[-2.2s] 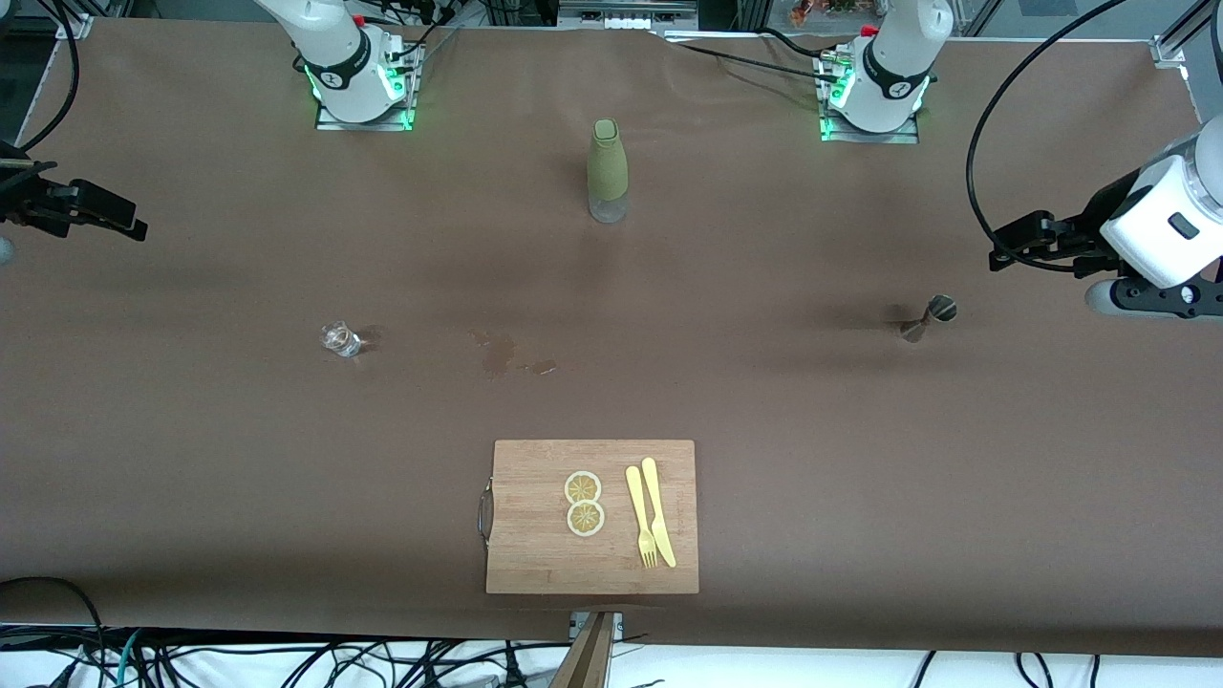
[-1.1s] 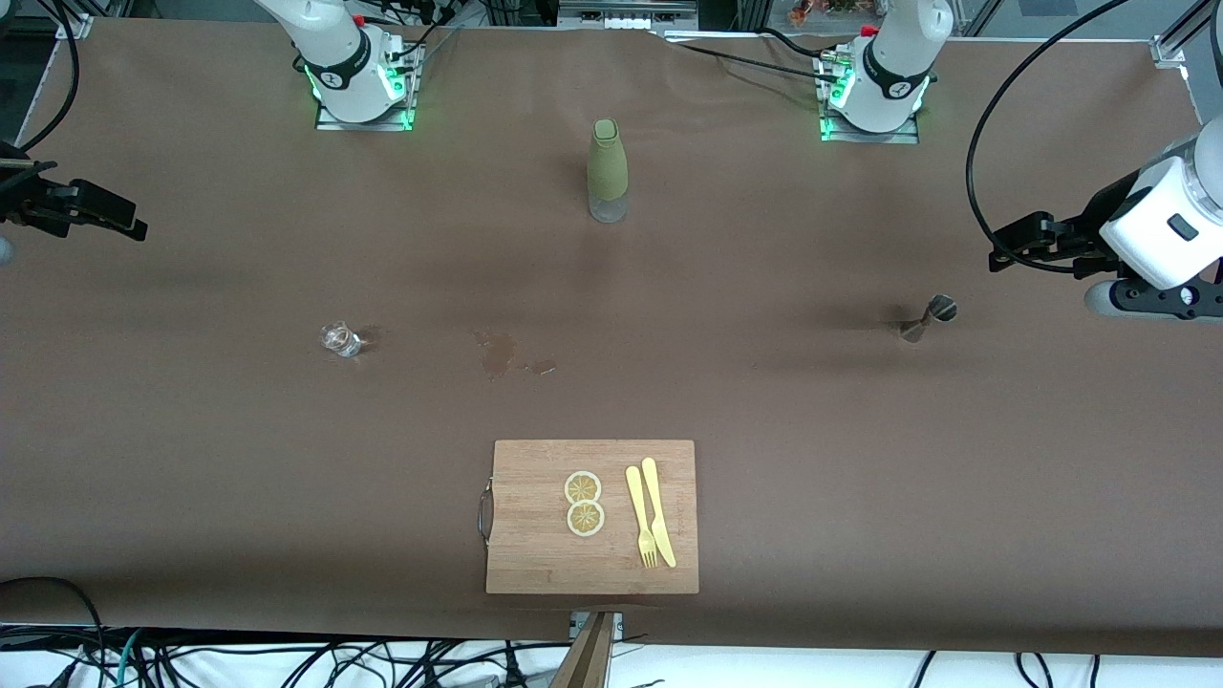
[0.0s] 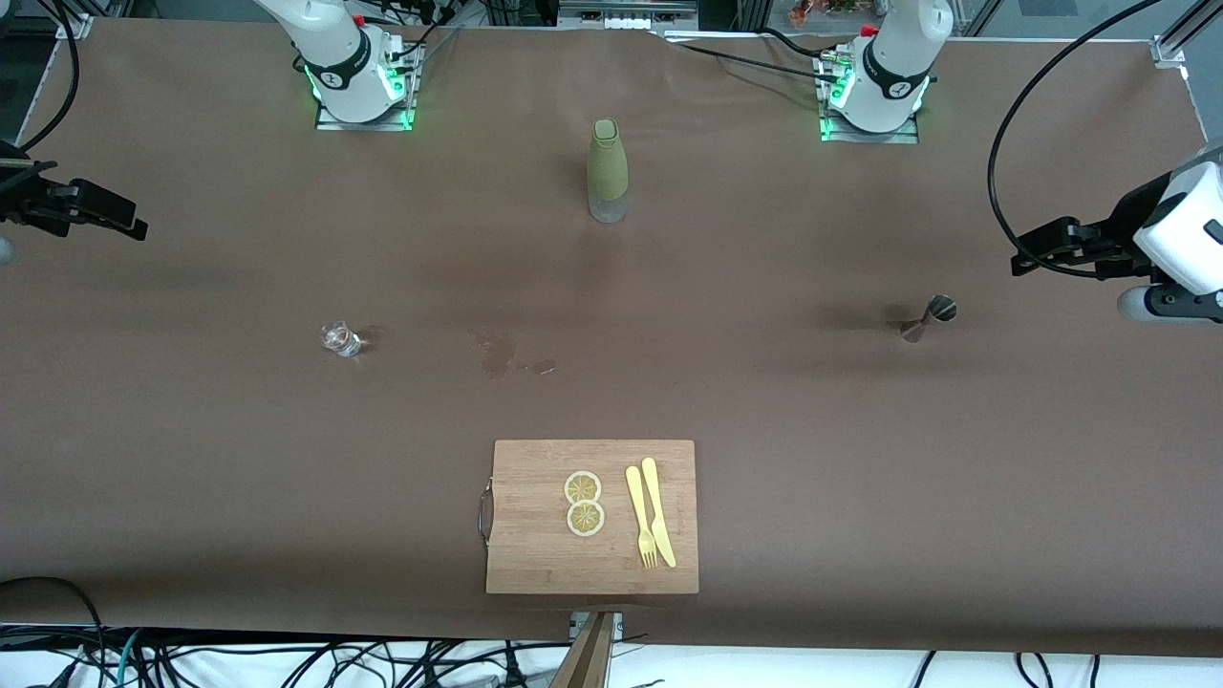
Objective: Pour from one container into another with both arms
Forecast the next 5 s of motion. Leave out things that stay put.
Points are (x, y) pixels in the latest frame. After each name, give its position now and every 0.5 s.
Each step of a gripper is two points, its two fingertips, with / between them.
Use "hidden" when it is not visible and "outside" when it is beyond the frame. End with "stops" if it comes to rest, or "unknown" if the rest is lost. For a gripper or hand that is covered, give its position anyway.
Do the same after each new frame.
left gripper: (147, 226)/(143, 239) (149, 218)/(147, 231) (149, 218)/(147, 231) (154, 216)/(151, 229) (165, 220)/(143, 249) (180, 226)/(141, 272) (232, 256)/(212, 310) (285, 286)/(283, 347) (326, 301)/(328, 357) (353, 314)/(355, 365) (363, 326)/(365, 360)
right gripper: (1011, 262)/(1013, 275) (1051, 257)/(1056, 273) (1101, 248)/(1141, 291) (1082, 238)/(1096, 300) (1035, 247)/(1040, 308) (988, 259)/(988, 316) (958, 272)/(959, 328) (929, 286)/(931, 339) (916, 294)/(918, 339) (916, 302)/(917, 330) (916, 309)/(916, 324)

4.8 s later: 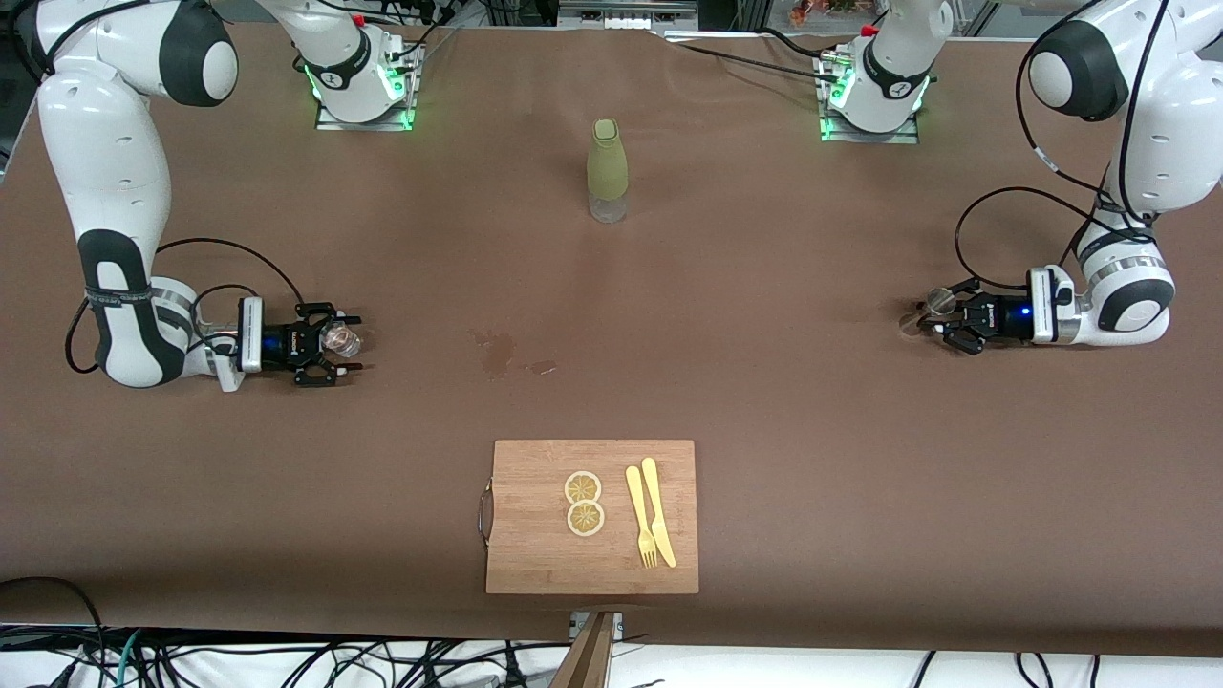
small clear glass: (344, 342) (341, 342) (340, 346) (357, 359) (409, 372) (458, 365) (462, 351) (466, 336) (479, 320) (497, 316) (507, 314)
metal jigger: (927, 312) (915, 314) (858, 325) (757, 336) (648, 341) (589, 336) (566, 332) (544, 328) stops
left gripper: (361, 319)/(363, 367) (365, 332)/(366, 355) (365, 341)/(365, 354) (384, 355)/(384, 369) (435, 366)/(435, 382) (482, 358)/(481, 375) (485, 343)/(485, 361) (488, 329)/(489, 347) (495, 312)/(499, 336) (507, 305)/(514, 331) (515, 301)/(524, 329)
right gripper: (917, 308)/(917, 325) (904, 312)/(904, 325) (849, 323)/(849, 336) (747, 334)/(747, 348) (639, 339)/(639, 352) (580, 332)/(580, 345) (557, 328)/(557, 341) (534, 324)/(534, 338) stops

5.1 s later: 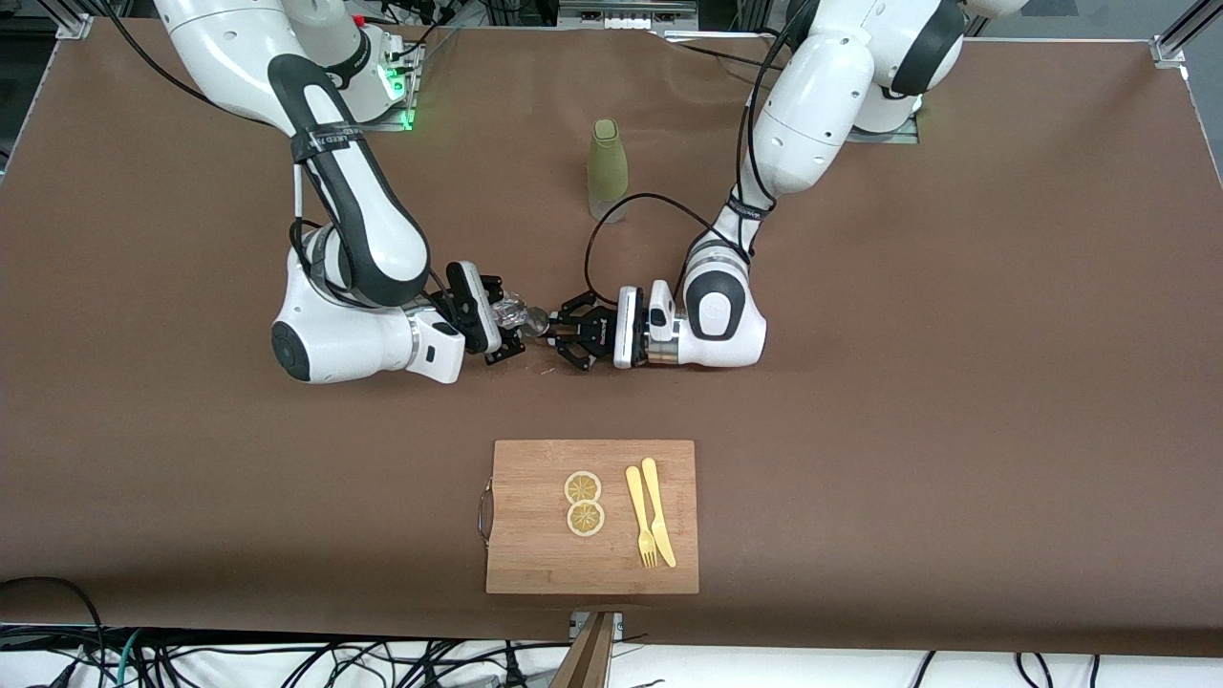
small clear glass: (508, 313) (508, 313) (509, 313) (508, 315) (483, 323) (411, 335) (346, 344) (335, 342) stops
metal jigger: (535, 327) (535, 327) (535, 327) (535, 327) (541, 334) (586, 351) (685, 354) (818, 344) (918, 322) (958, 307) (957, 306)
left gripper: (516, 300)/(526, 329) (516, 300)/(526, 329) (516, 300)/(526, 329) (516, 302)/(526, 330) (497, 312)/(503, 336) (434, 327)/(435, 344) (372, 338)/(372, 351) (362, 337)/(362, 350) (356, 338)/(356, 351) (357, 334)/(357, 354) (345, 328)/(346, 360)
right gripper: (526, 323)/(526, 336) (526, 323)/(526, 336) (526, 323)/(526, 336) (526, 323)/(526, 336) (533, 330)/(533, 343) (578, 347)/(578, 361) (675, 351)/(675, 364) (808, 342)/(808, 356) (908, 320)/(908, 333) (950, 304)/(950, 320) (967, 297)/(965, 324)

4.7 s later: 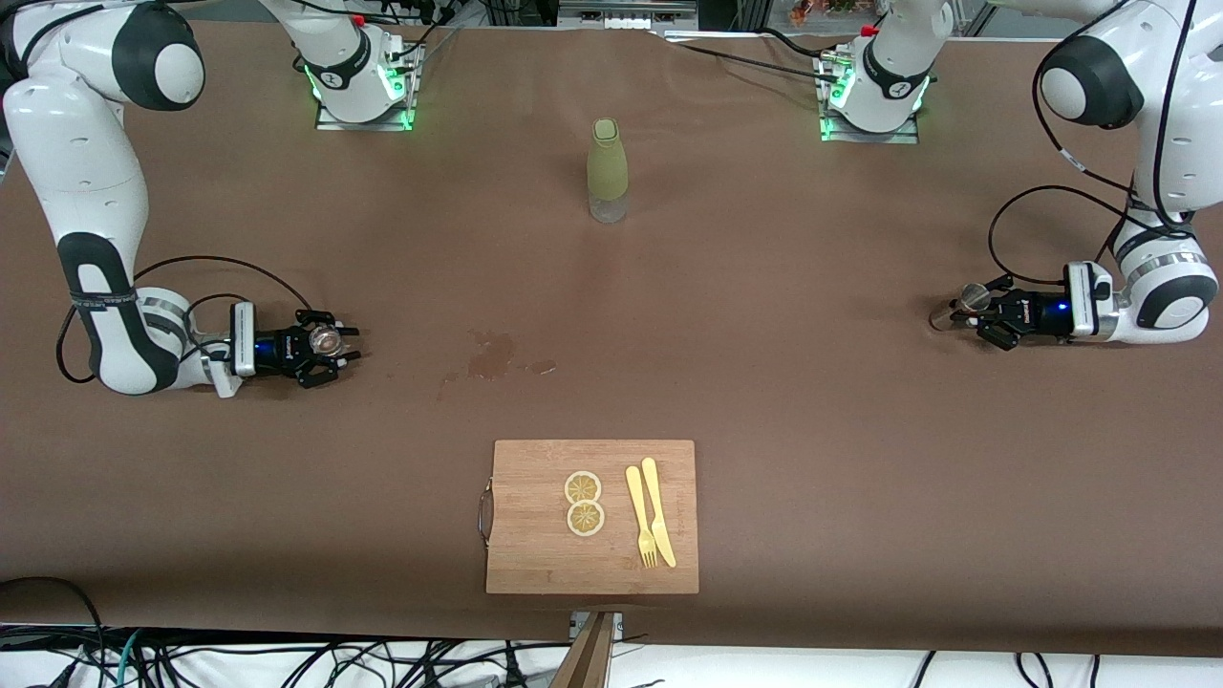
left gripper: (359, 331)/(359, 355) (337, 327)/(338, 362) (314, 323)/(316, 369) (283, 320)/(284, 376) (245, 317)/(244, 378) (206, 299)/(200, 362) (156, 260)/(129, 319) (149, 235)/(102, 278) (156, 212)/(154, 222) (178, 213)/(176, 224) (159, 214)/(155, 228)
right gripper: (950, 302)/(950, 319) (978, 294)/(974, 327) (1007, 286)/(998, 335) (1040, 279)/(1031, 335) (1064, 272)/(1062, 328) (1026, 261)/(1047, 307) (1009, 248)/(1024, 251) (1042, 230)/(1042, 242) (993, 199)/(995, 213) (962, 193)/(962, 206) (959, 193)/(959, 207)

